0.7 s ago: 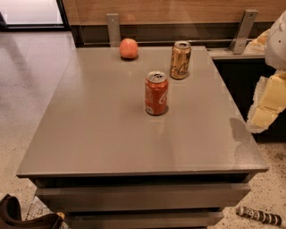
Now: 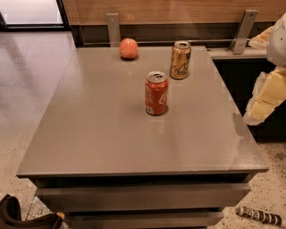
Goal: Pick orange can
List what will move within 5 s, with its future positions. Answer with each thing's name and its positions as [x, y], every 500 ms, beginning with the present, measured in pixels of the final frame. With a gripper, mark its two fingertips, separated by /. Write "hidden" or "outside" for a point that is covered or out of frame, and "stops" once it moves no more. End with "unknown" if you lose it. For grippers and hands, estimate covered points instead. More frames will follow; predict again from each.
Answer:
orange can: [181, 60] [181, 60] [181, 60] [181, 60] [181, 60] [181, 60] [181, 60] [180, 61] [179, 61] [178, 58] [174, 48]
robot gripper: [247, 121]/[250, 43] [235, 94]/[256, 29] [214, 74]/[244, 21] [196, 63]/[228, 20] [194, 64]/[225, 24] [183, 68]/[212, 37] [171, 70]/[198, 46] [171, 67]/[193, 48] [170, 64]/[187, 51] [169, 59]/[182, 49] [165, 50]/[178, 38]

